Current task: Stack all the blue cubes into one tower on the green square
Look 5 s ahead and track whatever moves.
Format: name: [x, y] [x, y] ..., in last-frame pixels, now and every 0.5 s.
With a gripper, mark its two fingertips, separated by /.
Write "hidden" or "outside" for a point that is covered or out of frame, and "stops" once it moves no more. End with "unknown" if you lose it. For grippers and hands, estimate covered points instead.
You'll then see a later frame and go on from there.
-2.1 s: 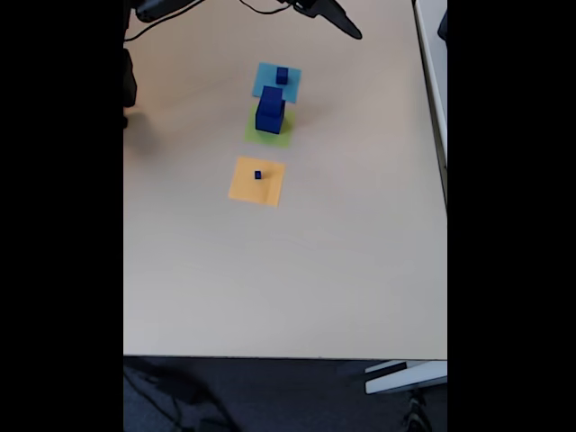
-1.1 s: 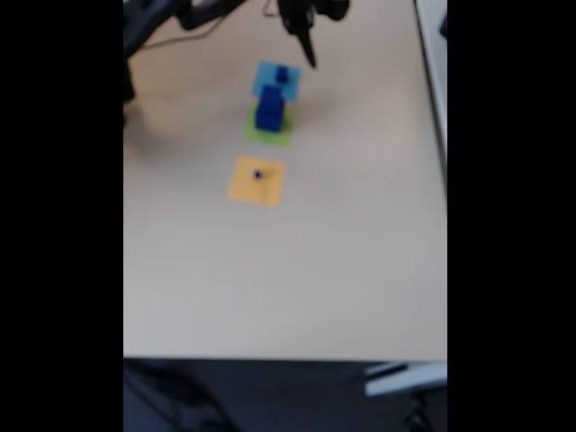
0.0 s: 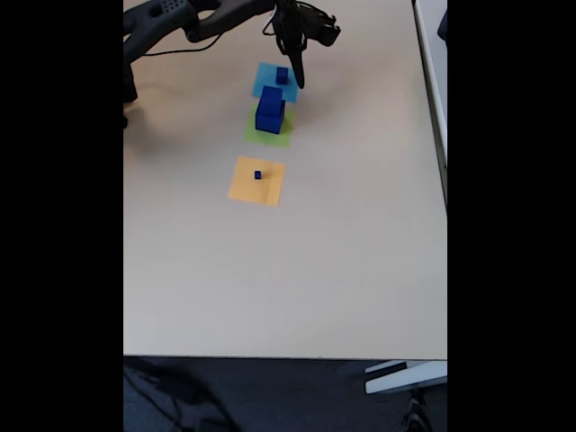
gripper: [296, 58]/[303, 91] [292, 65]/[299, 98] [289, 64]/[296, 97] [285, 69]/[288, 102] [286, 69]/[284, 102] [281, 70]/[276, 103] [288, 69]/[283, 101] [284, 72]/[279, 102] [285, 74]/[281, 99] [283, 74]/[280, 94] [284, 76]/[281, 92]

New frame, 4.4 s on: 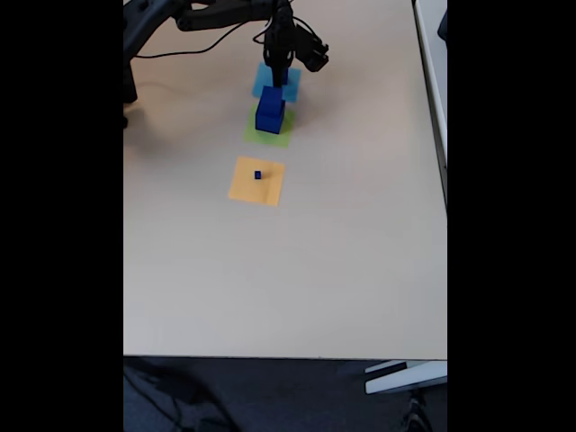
small blue cube: [282, 76] [282, 76] [282, 76] [283, 73] [287, 59] [284, 53] [280, 61] [278, 74] [276, 79] [276, 84] [273, 88]
gripper: [283, 74]/[280, 94] [283, 75]/[280, 93] [285, 78]/[283, 88] [285, 78]/[284, 84] [288, 61]/[288, 67] [288, 51]/[288, 58] [283, 65]/[283, 71] [282, 75]/[281, 81] [278, 79]/[277, 86] [279, 83]/[278, 90] [275, 87]/[273, 93]

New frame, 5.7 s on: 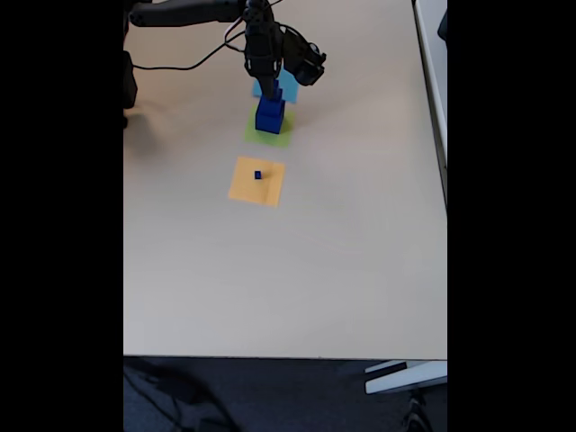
gripper: [275, 88]/[273, 95] [276, 88]/[274, 95] [276, 86]/[275, 92] [275, 86]/[274, 93] [276, 87]/[273, 95] [280, 87]/[277, 101] [306, 77]/[309, 103] [318, 93]/[323, 117] [286, 127]/[288, 150] [280, 141]/[281, 160] [282, 151]/[284, 169]

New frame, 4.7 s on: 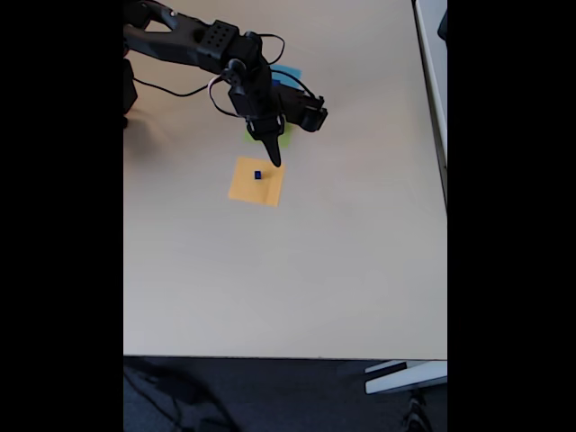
gripper: [279, 145]/[280, 164] [281, 154]/[283, 171] [275, 153]/[276, 170] [271, 148]/[271, 165] [265, 153]/[265, 170] [262, 162]/[262, 177] [262, 166]/[261, 180] [262, 167]/[261, 178] [261, 169]/[260, 176] [261, 169]/[260, 173] [252, 166]/[252, 169]

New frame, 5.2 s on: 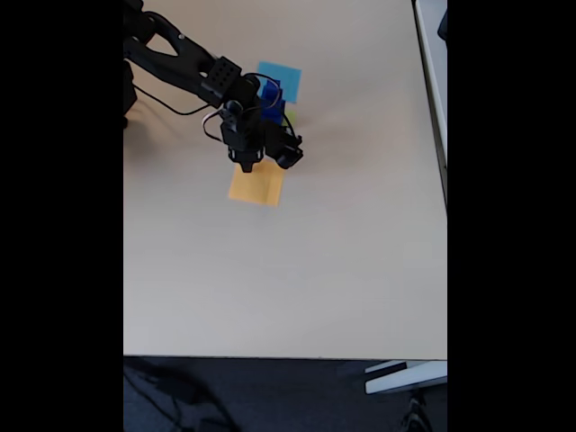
tiny blue cube: [248, 168] [249, 151] [264, 117] [269, 93] [272, 79] stops
gripper: [250, 165]/[250, 168] [252, 148]/[252, 151] [269, 113]/[269, 117] [276, 86]/[275, 89] [277, 75]/[276, 78] [279, 74]/[278, 77] [279, 75]/[278, 78] [280, 76]/[279, 79] stops

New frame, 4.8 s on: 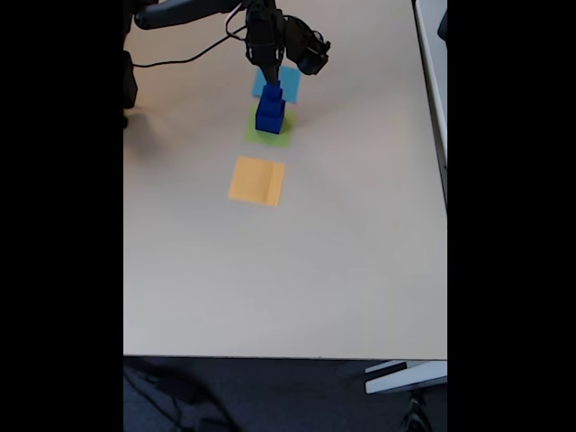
gripper: [278, 78]/[277, 82] [276, 80]/[275, 84] [277, 81]/[275, 88] [288, 70]/[286, 87] [289, 35]/[290, 45] [224, 17]/[224, 17] [205, 45]/[205, 45] [200, 70]/[200, 70] [201, 83]/[201, 83] [202, 97]/[202, 97] [206, 103]/[206, 103]

